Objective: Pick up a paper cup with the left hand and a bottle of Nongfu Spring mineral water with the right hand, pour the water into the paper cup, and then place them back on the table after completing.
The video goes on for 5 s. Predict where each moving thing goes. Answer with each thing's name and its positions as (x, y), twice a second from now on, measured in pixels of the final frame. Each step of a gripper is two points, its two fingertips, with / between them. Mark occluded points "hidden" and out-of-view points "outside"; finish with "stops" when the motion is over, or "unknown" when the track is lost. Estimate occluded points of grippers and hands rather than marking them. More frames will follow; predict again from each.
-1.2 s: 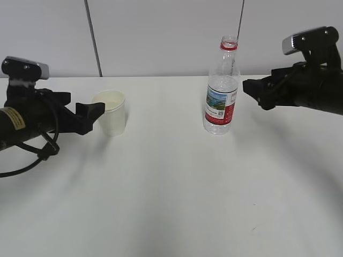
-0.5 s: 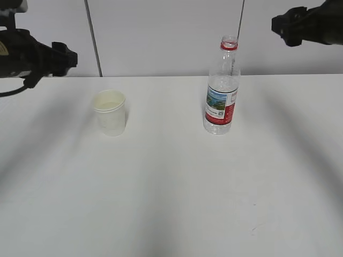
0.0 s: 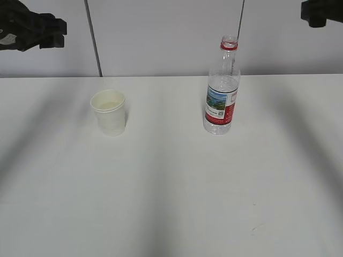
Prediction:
robot's left gripper: (34, 40)/(60, 38) (19, 54)/(46, 52) outside/(20, 106) outside/(17, 97) outside outside stops
robot's right gripper: (304, 10)/(337, 5) (335, 41)/outside outside outside outside outside stops

